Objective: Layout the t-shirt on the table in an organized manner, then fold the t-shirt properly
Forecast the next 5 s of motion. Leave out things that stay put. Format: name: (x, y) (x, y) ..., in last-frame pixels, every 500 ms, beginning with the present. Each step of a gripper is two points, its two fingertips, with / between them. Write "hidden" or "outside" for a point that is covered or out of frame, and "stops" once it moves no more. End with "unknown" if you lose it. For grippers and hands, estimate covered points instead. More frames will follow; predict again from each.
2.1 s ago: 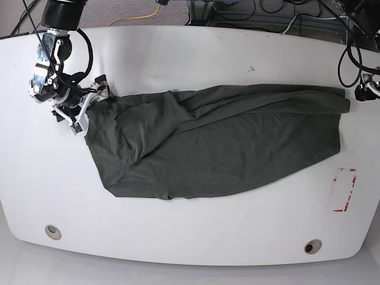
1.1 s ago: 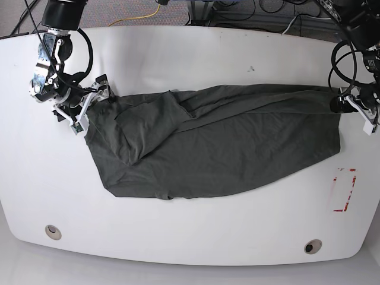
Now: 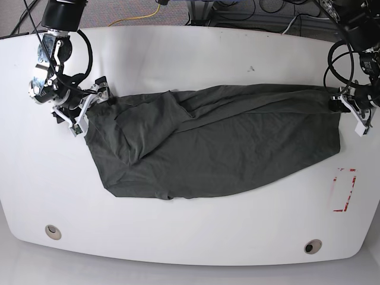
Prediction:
robot's left gripper: (338, 113)/(331, 112) (334, 114)/(332, 114) (339, 142)/(338, 142) (338, 143)/(333, 143) (340, 143)/(335, 144) (372, 145)/(359, 148) outside/(371, 147) outside/(369, 134) (359, 129)/(342, 126) (343, 123)/(327, 121) (350, 121)/(334, 119)
robot's right gripper: (112, 106)/(85, 117) (111, 110)/(84, 121) (111, 110)/(84, 120) (111, 110)/(84, 120) (111, 110)/(84, 120) (104, 112)/(76, 121) (111, 109)/(86, 117) (105, 114)/(97, 116) stops

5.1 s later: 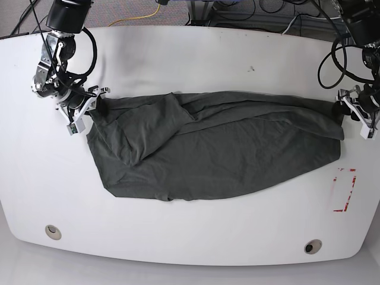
dark grey t-shirt: (209, 144) (209, 144) (209, 144) (209, 144) (206, 139) (197, 125) (192, 112) (190, 100) (189, 89) (188, 84) (188, 84)
robot's left gripper: (353, 123)/(337, 120) (352, 120)/(336, 118) (344, 121)/(328, 119) (341, 120)/(334, 120) (337, 118)/(336, 118) (335, 105)/(334, 105) (332, 87)/(331, 87) (330, 67)/(329, 67) (331, 63)/(327, 61) (345, 69)/(328, 60) (369, 101)/(349, 94)
robot's right gripper: (105, 113)/(99, 115) (105, 113)/(99, 114) (105, 113)/(99, 114) (105, 113)/(99, 114) (103, 113)/(101, 113) (82, 99)/(81, 99) (70, 73)/(68, 73) (73, 57)/(71, 58) (76, 57)/(60, 57) (65, 61)/(45, 62) (65, 91)/(42, 93)

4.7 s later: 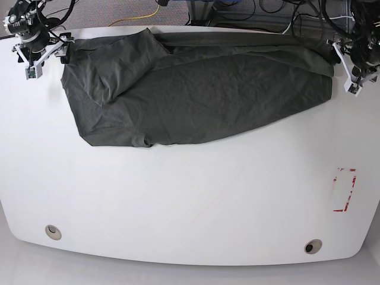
robot's left gripper: (351, 77)/(333, 68) (374, 121)/(354, 115) (364, 133)/(343, 128) (359, 126)/(339, 121) (362, 115)/(343, 111) (345, 91)/(328, 90) (333, 103)/(317, 103) (336, 111)/(320, 111) (333, 118)/(317, 117) (319, 126)/(303, 125) (300, 126)/(285, 122)
robot's right gripper: (64, 66)/(43, 67) (73, 116)/(51, 120) (81, 132)/(62, 133) (96, 136)/(78, 138) (100, 138)/(92, 139) (98, 137)/(95, 137) (98, 136)/(94, 137) (98, 136)/(94, 137) (98, 136)/(94, 137) (102, 137)/(98, 137) (102, 137)/(99, 137)

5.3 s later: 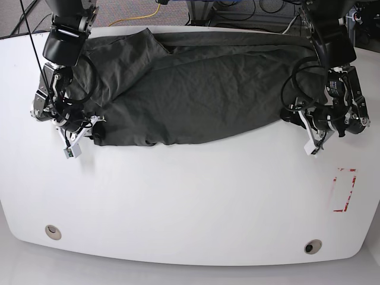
robot's left gripper: (298, 124)/(282, 118) (279, 113)/(264, 101) (278, 119)/(271, 113) (287, 124)/(275, 115) (326, 114)/(310, 107) (333, 98)/(314, 94) (324, 100)/(305, 95) (317, 101)/(300, 97) (303, 100)/(298, 98) (312, 119)/(306, 115) (300, 118)/(294, 114)

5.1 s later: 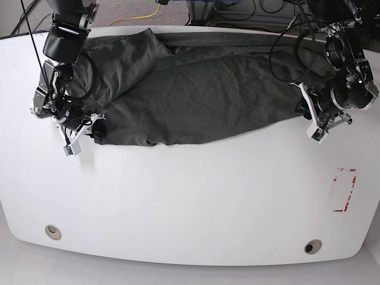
robot's left gripper: (306, 120)/(299, 115) (343, 114)/(323, 109) (332, 109)/(315, 107) (319, 110)/(302, 107) (315, 106)/(297, 102) (301, 105)/(291, 102) (296, 103)/(291, 101) (289, 122)/(283, 118) (266, 110)/(262, 105) (244, 94)/(239, 85) (279, 124)/(266, 108)

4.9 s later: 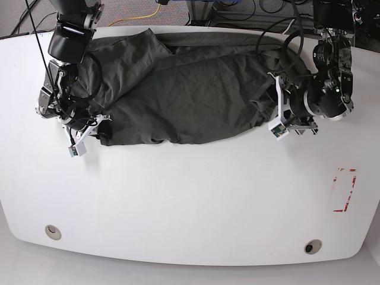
robot's left gripper: (273, 119)/(260, 103) (295, 130)/(279, 118) (302, 123)/(287, 116) (302, 137)/(286, 131) (299, 139)/(285, 136) (290, 137)/(277, 134) (287, 128)/(273, 123) (289, 125)/(275, 119) (282, 125)/(268, 119) (276, 123)/(262, 117) (270, 119)/(267, 117)

